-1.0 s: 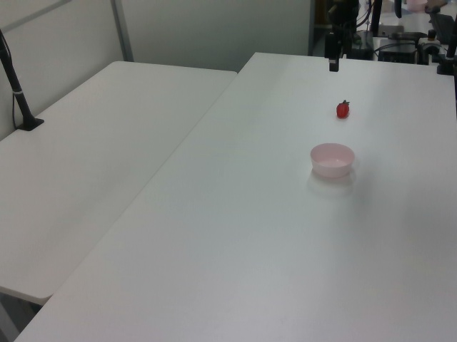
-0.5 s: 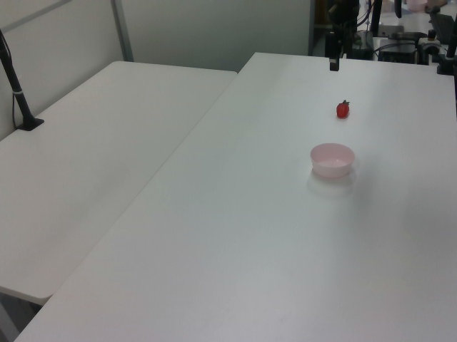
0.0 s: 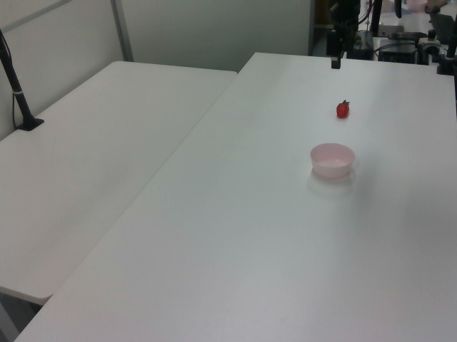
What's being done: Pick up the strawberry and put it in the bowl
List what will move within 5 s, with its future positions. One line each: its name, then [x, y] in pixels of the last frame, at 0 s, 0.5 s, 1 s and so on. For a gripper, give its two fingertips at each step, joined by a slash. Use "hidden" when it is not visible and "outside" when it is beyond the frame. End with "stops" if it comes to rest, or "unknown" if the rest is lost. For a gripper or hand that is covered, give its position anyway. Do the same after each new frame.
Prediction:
red strawberry: [343, 110] [343, 110] [343, 110] [343, 110] [343, 110] [343, 110] [343, 110] [340, 109] [330, 110] [328, 126] [331, 150]
gripper: [348, 52]/[336, 68] [349, 44]/[337, 58] [351, 57]/[338, 70] [356, 69]/[337, 80] [357, 84]/[336, 94] [353, 102]/[332, 110] [349, 109]/[333, 115] [344, 109]/[334, 113] [330, 107]/[322, 113] [327, 126]/[321, 134] [337, 130]/[327, 146]

